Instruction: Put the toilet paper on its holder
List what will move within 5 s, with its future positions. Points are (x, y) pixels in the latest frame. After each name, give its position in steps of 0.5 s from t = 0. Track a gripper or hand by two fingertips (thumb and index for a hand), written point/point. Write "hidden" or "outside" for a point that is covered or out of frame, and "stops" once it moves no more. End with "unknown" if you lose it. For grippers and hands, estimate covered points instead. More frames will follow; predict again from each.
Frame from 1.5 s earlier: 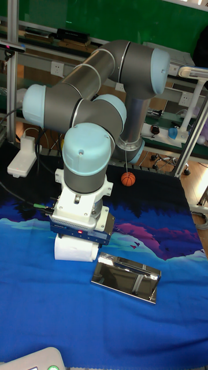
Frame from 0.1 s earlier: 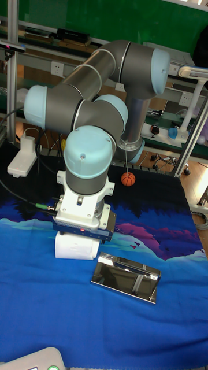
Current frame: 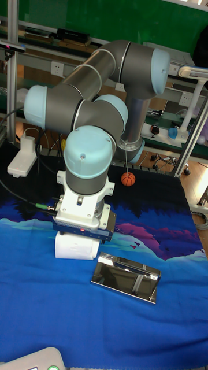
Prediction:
white toilet paper roll: (78, 238) (78, 237) (78, 236) (77, 236) (77, 235) (78, 235) (78, 233) (78, 232) stops
robot gripper: (62, 236)/(103, 244) (61, 235)/(102, 242) (61, 233)/(100, 241) (61, 232)/(100, 240) (61, 231)/(101, 239) (62, 230)/(101, 238) (62, 226)/(101, 234) (63, 222)/(101, 230) stops

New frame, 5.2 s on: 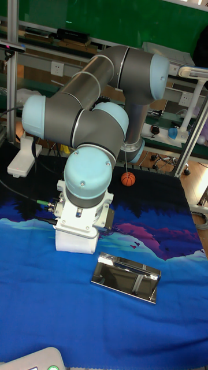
robot gripper: (63, 220)/(101, 230) (62, 220)/(100, 230) (61, 220)/(99, 230) (60, 221)/(98, 231) (58, 224)/(96, 234) (57, 227)/(95, 238) (55, 230)/(93, 240) (58, 229)/(96, 237) (63, 226)/(101, 233) (69, 223)/(105, 229) (76, 218)/(112, 223)

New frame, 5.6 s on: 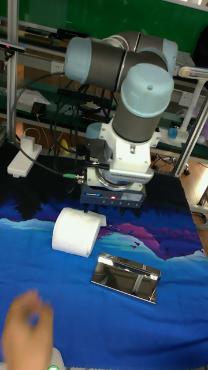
white toilet paper roll: (76, 232) (77, 232) (77, 231) (77, 232) (77, 233) (77, 234) (79, 236) (76, 239) (65, 239) (54, 240) (46, 243)
robot gripper: (85, 213)/(121, 216) (92, 208)/(123, 211) (99, 204)/(125, 206) (102, 202)/(126, 204) (103, 202)/(128, 204) (104, 202)/(129, 204) (104, 202)/(129, 205) (104, 200)/(128, 202) (104, 193)/(128, 195) (103, 186)/(127, 188) (104, 181)/(127, 183)
human hand: (47, 304)/(39, 298) (53, 275)/(46, 271) (60, 246)/(54, 244) (62, 232)/(57, 230) (63, 227)/(58, 225) (63, 222)/(58, 220) (68, 224)/(57, 218) (67, 228)/(52, 215) (54, 230)/(42, 208) (42, 233)/(31, 201) (35, 233)/(26, 199)

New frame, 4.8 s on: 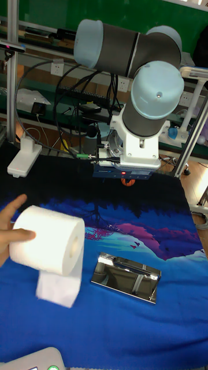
white toilet paper roll: (47, 240) (43, 246) (39, 251) (38, 256) (47, 256) (56, 255) (63, 256) (61, 258) (63, 260) (68, 260) (69, 257)
robot gripper: (103, 182)/(127, 184) (104, 180)/(127, 181) (104, 177)/(128, 178) (105, 176)/(128, 177) (108, 178)/(129, 179) (111, 180)/(129, 182) (113, 182)/(130, 184) (114, 182)/(130, 183) (114, 182)/(130, 182) (111, 181)/(127, 182) (104, 186)/(121, 187)
human hand: (34, 234)/(25, 196) (35, 231)/(27, 203) (36, 227)/(30, 209) (38, 226)/(33, 215) (44, 233)/(38, 223) (50, 240)/(43, 231) (54, 248)/(46, 239) (51, 260)/(42, 245) (53, 269)/(43, 249) (55, 280)/(45, 258) (29, 314)/(26, 295)

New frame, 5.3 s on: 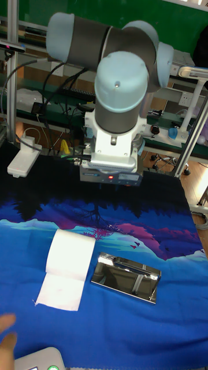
robot gripper: (100, 189)/(117, 190) (80, 210)/(105, 214) (54, 236)/(89, 243) (53, 240)/(95, 249) (52, 243)/(99, 253) (50, 247)/(96, 258) (47, 252)/(93, 262) (44, 257)/(91, 266) (44, 257)/(90, 268) (44, 258)/(90, 269) (44, 258)/(90, 269)

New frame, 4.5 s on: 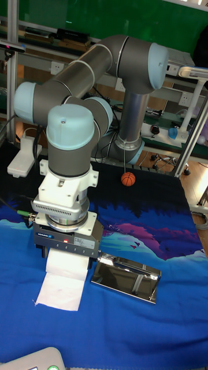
robot gripper: (44, 258)/(90, 269) (44, 258)/(90, 269) (45, 258)/(90, 270) (45, 258)/(90, 270) (44, 258)/(90, 270) (44, 258)/(89, 271) (44, 260)/(90, 272) (45, 260)/(90, 272) (45, 259)/(90, 270) (46, 257)/(91, 267) (47, 254)/(91, 265)

